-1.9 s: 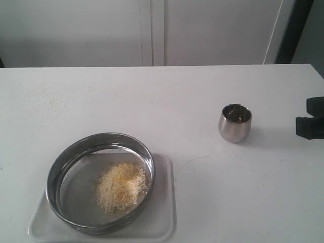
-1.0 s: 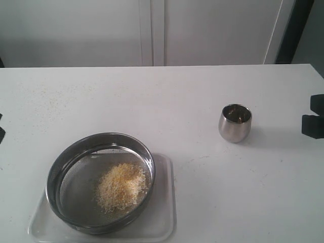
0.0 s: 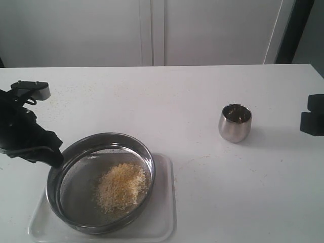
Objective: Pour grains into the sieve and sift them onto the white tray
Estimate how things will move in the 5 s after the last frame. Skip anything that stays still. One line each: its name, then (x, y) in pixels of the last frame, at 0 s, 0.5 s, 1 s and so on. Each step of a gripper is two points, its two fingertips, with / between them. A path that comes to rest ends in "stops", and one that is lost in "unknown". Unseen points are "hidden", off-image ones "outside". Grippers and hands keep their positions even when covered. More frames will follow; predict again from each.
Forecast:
round steel sieve with grains: (101, 183) (101, 183) (101, 183) (101, 183) (100, 182) (100, 183) (102, 183) (94, 180) (86, 177) (83, 177) (87, 180)
robot's left gripper: (36, 159)/(64, 161) (43, 166)/(71, 166) (51, 167)/(76, 168) (53, 165)/(76, 166) (58, 169)/(71, 170) (62, 169)/(68, 169) (63, 169)/(70, 169) (66, 162)/(72, 161) (49, 159)/(55, 159) (57, 160)/(63, 161) (54, 163)/(61, 164)

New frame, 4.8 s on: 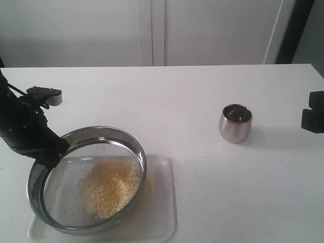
round steel sieve with grains: (87, 180) (87, 180) (88, 181) (86, 178) (84, 174) (87, 175) (90, 170) (84, 168) (78, 183) (79, 184) (82, 175)
robot's left gripper: (54, 161)/(61, 161) (54, 163)/(60, 164) (56, 161)/(62, 162) (52, 157)/(58, 157) (50, 167)/(56, 168) (56, 148)/(62, 149) (56, 156)/(61, 157) (54, 156)/(58, 156) (50, 150)/(54, 151) (47, 155)/(51, 156) (53, 144)/(57, 146)

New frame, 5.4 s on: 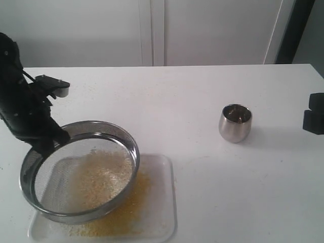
round steel sieve with grains: (79, 172) (88, 174) (82, 180) (76, 187) (95, 180) (82, 183) (98, 188) (77, 188) (81, 185) (76, 176) (75, 179)
robot's left gripper: (49, 149)/(53, 150) (60, 150)/(64, 151) (55, 151)/(59, 152) (52, 158)/(56, 160) (66, 152)/(70, 154) (57, 158)/(61, 159) (71, 156)/(75, 157) (54, 158)/(58, 160) (55, 158)/(60, 159) (46, 150)/(50, 152) (45, 153)/(49, 155)

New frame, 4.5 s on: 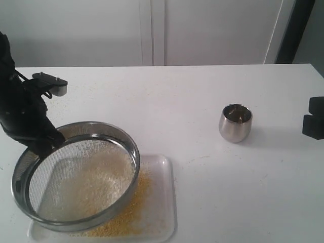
round steel sieve with grains: (76, 176) (75, 179) (81, 162) (102, 116) (110, 105) (113, 103) (117, 106) (118, 113) (123, 113) (128, 112) (123, 116)
robot's left gripper: (46, 150)/(50, 152) (45, 153)/(49, 155) (51, 137)/(56, 138) (74, 94)/(78, 94) (85, 85)/(89, 86) (86, 90)/(89, 91) (93, 98)/(96, 99) (93, 100)/(96, 100) (100, 101)/(103, 102) (107, 100)/(110, 100) (100, 101)/(103, 102)

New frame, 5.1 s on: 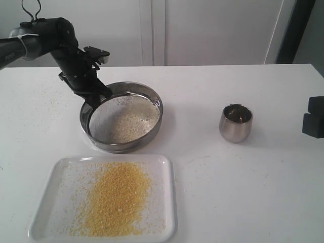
robot's left gripper: (98, 102)/(101, 103) (93, 97)/(107, 101) (92, 97)/(107, 100) (85, 85)/(86, 85) (68, 73)/(70, 73) (53, 81)/(55, 81) (36, 87)/(38, 87) (17, 94)/(19, 94) outside outside outside
robot's right gripper: (310, 105)/(310, 105) (310, 105)/(310, 105) (310, 105)/(310, 105) (312, 102)/(312, 102) (313, 101)/(313, 101) stops

